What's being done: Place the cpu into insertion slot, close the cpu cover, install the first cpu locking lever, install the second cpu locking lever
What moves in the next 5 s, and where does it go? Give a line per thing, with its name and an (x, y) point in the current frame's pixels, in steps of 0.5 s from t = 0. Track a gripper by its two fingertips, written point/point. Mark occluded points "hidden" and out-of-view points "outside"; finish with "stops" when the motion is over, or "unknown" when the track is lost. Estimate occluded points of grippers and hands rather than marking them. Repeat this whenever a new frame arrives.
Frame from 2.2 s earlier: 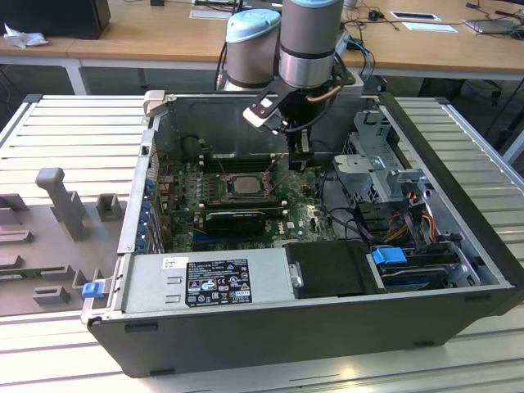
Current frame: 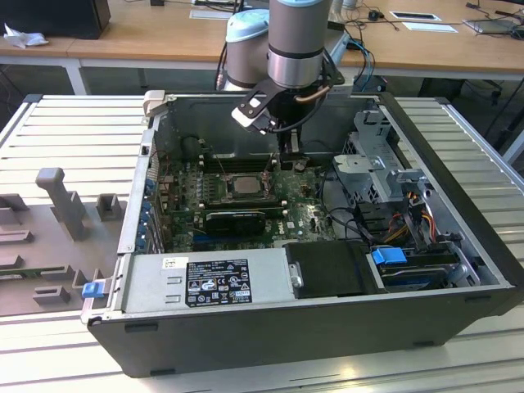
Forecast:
metal CPU socket cover: (269, 171) (267, 171) (267, 170) (266, 170) (265, 170) (261, 174) (253, 180) (247, 184) stops
thin CPU locking lever: (277, 185) (277, 185) (276, 185) (276, 184) (273, 182) (266, 184) (256, 189) (247, 192) stops
gripper: (285, 170)/(285, 170) (283, 170)/(283, 170) (282, 170)/(282, 170) (280, 170)/(280, 170) (277, 170)/(277, 170) (272, 171)/(272, 170) (267, 175)/(267, 175) (259, 177)/(259, 177) (251, 177)/(251, 177) (245, 177)/(245, 177) (245, 177)/(245, 177)

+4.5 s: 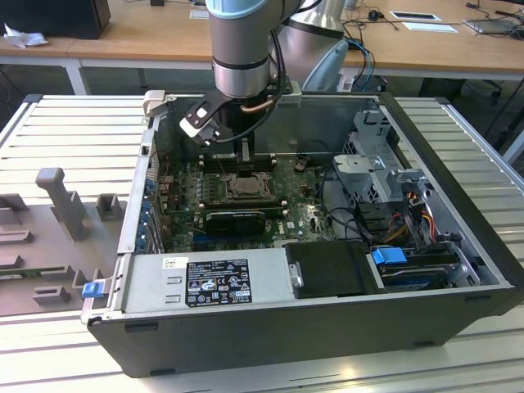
gripper: (245, 177)/(245, 177) (245, 177)/(245, 177) (244, 177)/(244, 177) (245, 175)/(245, 175) (245, 174)/(245, 174) (245, 173)/(245, 173) (245, 166)/(245, 166) (245, 158)/(245, 158) stops

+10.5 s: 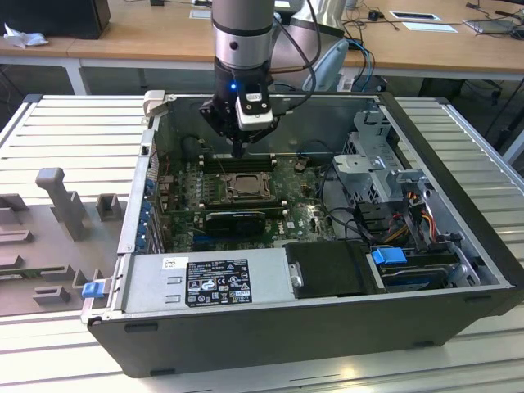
gripper: (239, 157)/(238, 157) (238, 157)/(238, 157) (237, 158)/(237, 158) (239, 158)/(239, 158) (239, 159)/(239, 159) (233, 159)/(233, 160) (224, 160)/(224, 160) (214, 161)/(214, 161) (209, 160)/(209, 160) stops

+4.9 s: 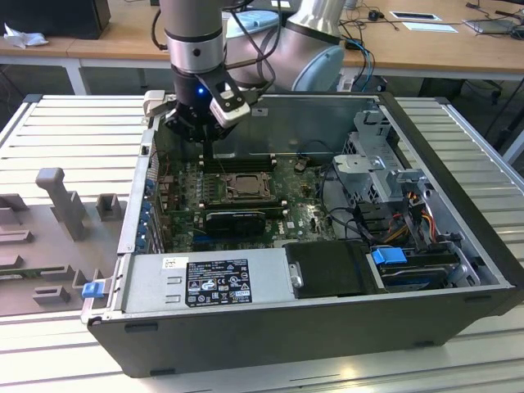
hooked CPU locking lever: (219, 162) (221, 161) (224, 161) (225, 160) (230, 162) (240, 165) stops
gripper: (209, 157)/(209, 157) (214, 157)/(214, 157) (219, 157)/(219, 157) (220, 157)/(220, 157) (222, 157)/(222, 157) (232, 157)/(231, 157) (238, 158)/(238, 158) (238, 157)/(237, 157) (238, 160)/(238, 160) (240, 162)/(240, 162) (242, 164)/(241, 165)

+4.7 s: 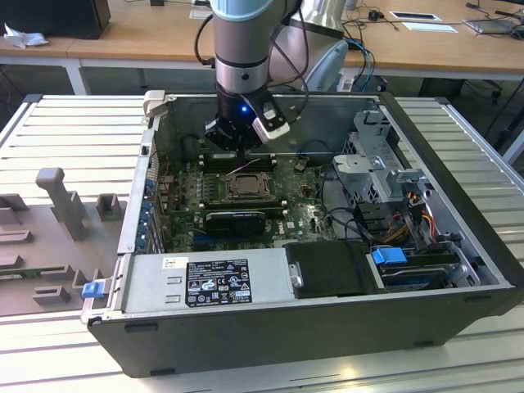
gripper: (241, 163)/(240, 163) (242, 164)/(242, 164) (246, 165)/(245, 165) (249, 166)/(248, 166) (252, 168)/(252, 168) (253, 169)/(253, 169) stops

